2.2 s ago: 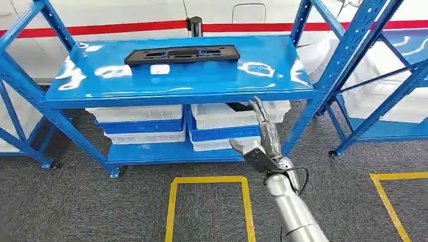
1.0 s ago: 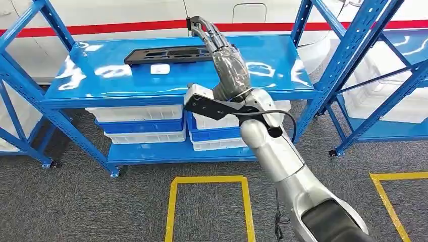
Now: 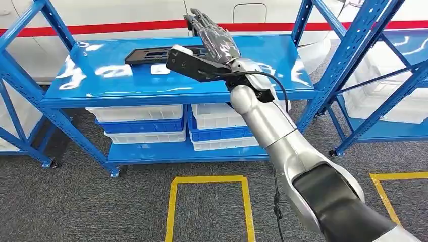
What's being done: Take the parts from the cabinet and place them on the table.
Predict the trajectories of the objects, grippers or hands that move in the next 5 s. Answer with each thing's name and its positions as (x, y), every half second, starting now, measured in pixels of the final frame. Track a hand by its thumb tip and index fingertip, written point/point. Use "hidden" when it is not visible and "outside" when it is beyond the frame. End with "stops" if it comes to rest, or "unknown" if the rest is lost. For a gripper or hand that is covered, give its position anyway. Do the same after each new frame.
black license plate holder: (183, 54) (185, 55) (184, 62) (183, 68) (185, 75) (190, 82) (192, 91) (192, 99) (195, 107) (192, 113) (199, 114)
right robot hand: (197, 60)/(185, 17) (211, 72)/(200, 30) (205, 69)/(195, 28) (199, 66)/(189, 25) (197, 65)/(187, 24) (195, 65)/(185, 24) (193, 65)/(183, 23) (193, 65)/(183, 22) (193, 66)/(182, 24) (189, 73)/(176, 32) (184, 93)/(167, 51)

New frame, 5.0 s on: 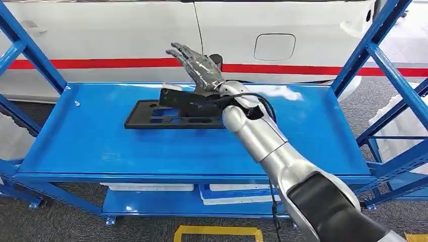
black license plate holder: (199, 114) (198, 114) (198, 114) (198, 114) (199, 113) (202, 112) (203, 111) (205, 110) (203, 96) (205, 87) (208, 79)
right robot hand: (184, 93)/(167, 51) (181, 125)/(168, 92) (182, 135)/(168, 106) (183, 139)/(168, 113) (190, 136)/(178, 113) (200, 128)/(194, 107) (208, 121)/(208, 104) (210, 120)/(210, 105) (209, 109)/(208, 94) (213, 101)/(212, 86) (217, 94)/(217, 79)

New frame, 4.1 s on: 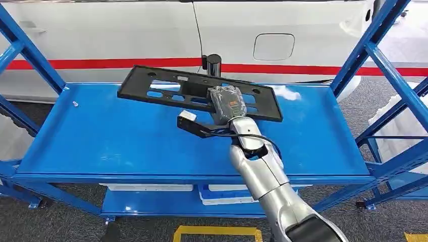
black license plate holder: (202, 93) (205, 85) (209, 78) (212, 70) (211, 57) (210, 43) (209, 29) (213, 25) (209, 31) (204, 34) (200, 38)
right robot hand: (209, 106)/(208, 91) (214, 99)/(213, 84) (218, 93)/(218, 78) (223, 87)/(223, 72) (225, 74)/(225, 60) (228, 61)/(227, 48) (231, 48)/(229, 37) (237, 44)/(234, 33) (229, 49)/(228, 38) (226, 53)/(223, 42) (222, 57)/(219, 46)

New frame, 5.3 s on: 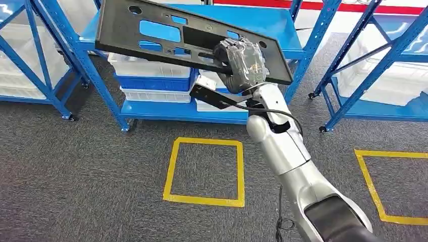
black license plate holder: (197, 40) (190, 39) (182, 38) (177, 38) (173, 39) (169, 39) (170, 41) (171, 43) (172, 45) stops
right robot hand: (219, 59)/(216, 48) (213, 58)/(209, 47) (207, 58)/(203, 46) (202, 57)/(198, 45) (198, 57)/(194, 45) (195, 57)/(191, 45) (194, 59)/(191, 47) (195, 61)/(191, 50) (196, 62)/(193, 51) stops

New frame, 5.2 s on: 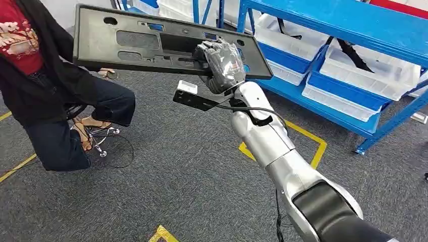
black license plate holder: (176, 44) (184, 53) (180, 52) (185, 50) (187, 49) (183, 45) (183, 49) (177, 50) (178, 49) (180, 47) (181, 46)
right robot hand: (199, 62)/(197, 51) (206, 70)/(203, 59) (203, 70)/(201, 60) (207, 69)/(205, 58) (210, 68)/(207, 57) (205, 64)/(203, 53) (205, 68)/(203, 57) (200, 70)/(197, 59) (201, 68)/(198, 58) (203, 68)/(200, 57) (204, 66)/(202, 56)

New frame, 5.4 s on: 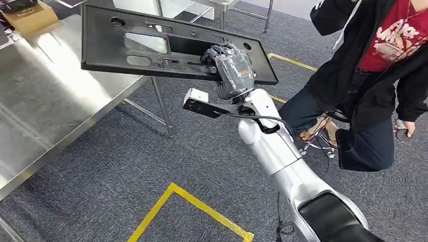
black license plate holder: (183, 45) (192, 48) (201, 50) (209, 50) (213, 48) (215, 47) (217, 49) (219, 52) stops
right robot hand: (206, 66)/(203, 55) (214, 68)/(211, 57) (222, 71)/(220, 60) (229, 72)/(227, 61) (232, 71)/(230, 60) (234, 70)/(232, 59) (236, 73)/(234, 61) (237, 75)/(235, 64) stops

